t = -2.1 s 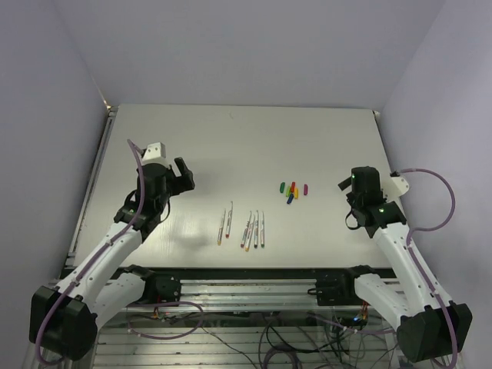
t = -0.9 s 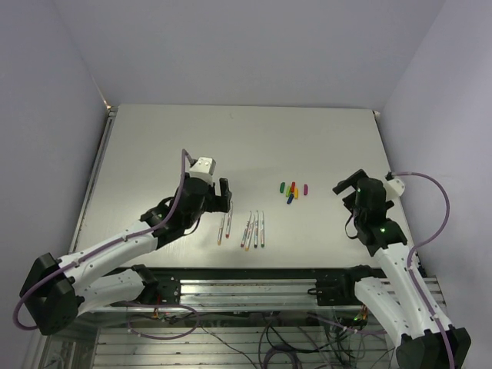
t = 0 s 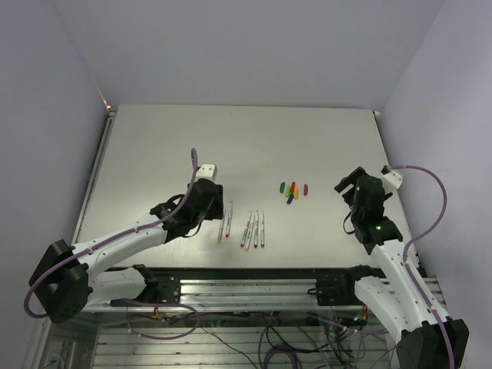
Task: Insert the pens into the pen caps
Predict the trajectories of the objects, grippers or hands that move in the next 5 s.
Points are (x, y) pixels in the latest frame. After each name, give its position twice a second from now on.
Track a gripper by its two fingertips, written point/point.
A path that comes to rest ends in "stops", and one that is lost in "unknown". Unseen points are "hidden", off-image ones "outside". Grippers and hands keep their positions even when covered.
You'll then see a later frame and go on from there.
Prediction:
white pen with yellow end: (221, 227) (221, 227) (221, 227) (221, 227) (221, 226) (220, 226) (220, 225) (218, 225) (226, 214) (234, 203) (239, 198)
robot's left gripper: (207, 204)/(223, 206) (202, 214)/(225, 216) (204, 222)/(223, 224) (208, 220)/(225, 223) (208, 220)/(222, 223) (208, 225)/(219, 227) (219, 224)/(219, 224) (217, 222)/(218, 222) (221, 209)/(221, 209) (234, 201)/(235, 201) (237, 204)/(237, 204)
robot's right gripper: (345, 179)/(362, 193) (342, 172)/(358, 183) (341, 174)/(354, 182) (342, 174)/(353, 182) (340, 174)/(352, 183) (340, 175)/(351, 183) (338, 176)/(350, 184) (338, 180)/(345, 184) (323, 188)/(327, 189) (298, 190)/(307, 191) (298, 190)/(305, 191)

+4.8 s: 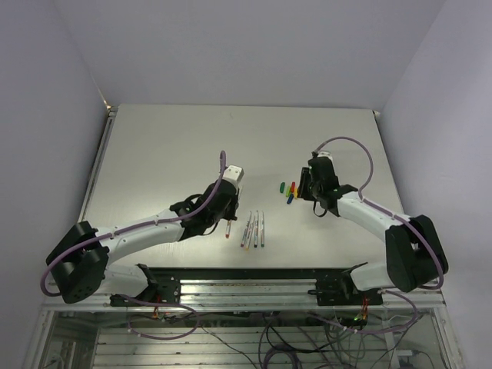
white pen with yellow end: (238, 198) (239, 199) (240, 200) (241, 201) (241, 201) (241, 201) (245, 202) (272, 189) (282, 185) (284, 182) (285, 179)
yellow pen cap: (296, 193) (296, 193) (296, 193) (296, 193) (296, 193) (296, 193) hidden (298, 144) (294, 148) stops
robot's left gripper: (237, 204)/(237, 204) (237, 206)/(238, 206) (238, 206)/(239, 207) (238, 208)/(239, 208) (238, 208)/(239, 208) (238, 207)/(239, 207) (246, 201)/(246, 201) (274, 188)/(275, 189) (283, 186)/(284, 186) (285, 183)/(285, 183) (285, 181)/(286, 181)
robot's right gripper: (298, 190)/(306, 191) (297, 188)/(304, 189) (295, 188)/(302, 189) (295, 190)/(301, 191) (295, 191)/(301, 191) (298, 190)/(299, 190) (301, 167)/(303, 167) (301, 138)/(303, 138) (295, 144)/(296, 144) stops

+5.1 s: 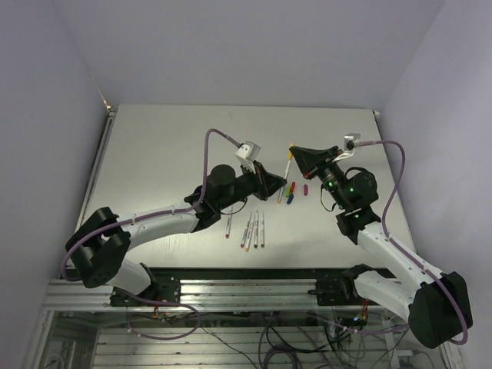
white pen with yellow end: (285, 179) (283, 179) (279, 179) (275, 179) (271, 179) (266, 171) (251, 176) (225, 165) (228, 166) (236, 161) (238, 163)
yellow pen cap: (291, 151) (286, 156) (282, 159) (278, 159) (273, 160) (270, 153) (254, 158) hidden hidden hidden hidden
robot's left gripper: (285, 181)/(286, 181) (285, 177)/(285, 178) (281, 176)/(281, 176) (276, 176)/(276, 176) (272, 175)/(272, 175) (268, 170)/(269, 170) (252, 174)/(252, 174) (222, 166)/(222, 166) (224, 169)/(224, 169) (238, 161)/(238, 161) (236, 162)/(242, 162)
robot's right gripper: (292, 147)/(293, 147) (290, 150)/(291, 150) (283, 156)/(283, 156) (278, 158)/(279, 158) (273, 158)/(274, 158) (265, 163)/(271, 160) (269, 150)/(281, 147) (278, 159)/(291, 158) (281, 161)/(294, 161) (282, 163)/(295, 163) (282, 165)/(295, 165)

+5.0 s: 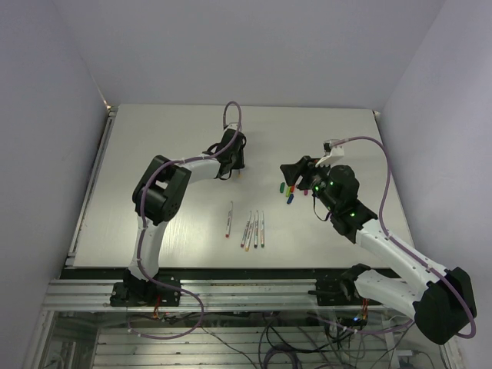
white pen with red end: (229, 220) (229, 220) (229, 220) (229, 220) (229, 220) (229, 220) (229, 220) (229, 220) (230, 206) (228, 201) (228, 202)
robot's left gripper: (236, 162)/(242, 162) (234, 159)/(242, 159) (230, 176)/(239, 177) (230, 203)/(240, 205) (223, 214)/(233, 217) (223, 220)/(232, 223) (231, 223)/(231, 223) (229, 222)/(229, 222) (231, 206)/(231, 206) stops
robot's right gripper: (282, 165)/(295, 165) (282, 166)/(295, 166) (287, 167)/(301, 167) (296, 174)/(310, 177) (296, 174)/(310, 177) (294, 174)/(308, 177) (294, 175)/(308, 179) (291, 180)/(303, 182) (293, 184)/(301, 186) (289, 180)/(297, 182) (290, 181)/(298, 183)

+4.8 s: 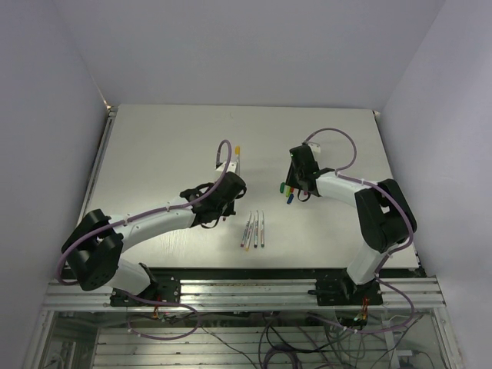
white pen with red end: (228, 202) (228, 203) (228, 203) (234, 199) (250, 191) (266, 183) (275, 180) stops
red pen cap: (292, 187) (292, 187) (292, 187) (294, 182) (294, 168) (294, 154) (292, 145) (288, 147) (285, 149) (283, 153) (278, 159)
robot's left gripper: (227, 204)/(227, 204) (227, 204)/(227, 204) (227, 205)/(227, 205) (232, 201)/(232, 201) (247, 190)/(247, 190) (265, 184)/(265, 184) (274, 185)/(274, 185) (275, 183)/(275, 183) stops
robot's right gripper: (290, 180)/(297, 182) (291, 183)/(298, 184) (293, 184)/(294, 184) (299, 174)/(300, 175) (303, 149)/(305, 149) (297, 145)/(298, 145) (294, 137)/(295, 137) (290, 139)/(291, 139) (286, 140)/(287, 140) (285, 145)/(286, 145) (279, 151)/(279, 151)

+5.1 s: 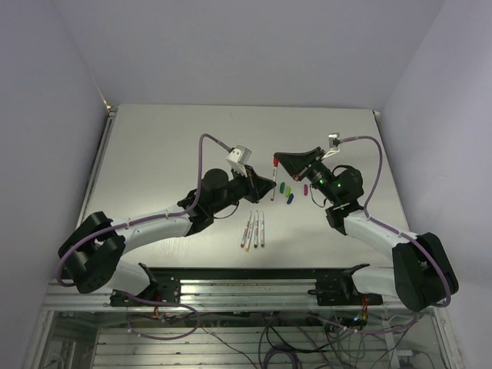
white pen with red end: (274, 181) (268, 175) (263, 170) (255, 165) (240, 167) (231, 156) hidden (233, 161) hidden hidden (218, 175)
red pen cap: (276, 161) (272, 155) (268, 150) (259, 146) (243, 149) (233, 139) hidden hidden hidden hidden hidden
robot's left gripper: (274, 181)/(274, 181) (270, 179)/(270, 179) (265, 177)/(265, 177) (255, 168)/(255, 168) (244, 171)/(244, 171) (234, 156)/(234, 156) (233, 158)/(233, 158) (234, 163)/(234, 163) (231, 162)/(233, 162) (228, 147)/(230, 147) (220, 161)/(226, 160)
robot's right gripper: (275, 154)/(276, 154) (271, 155)/(272, 155) (269, 155)/(270, 155) (265, 146)/(274, 144) (282, 152)/(292, 154) (293, 151)/(312, 156) (302, 154)/(321, 158) (303, 154)/(322, 158) (302, 154)/(322, 158) (304, 149)/(329, 156) (306, 148)/(330, 155)

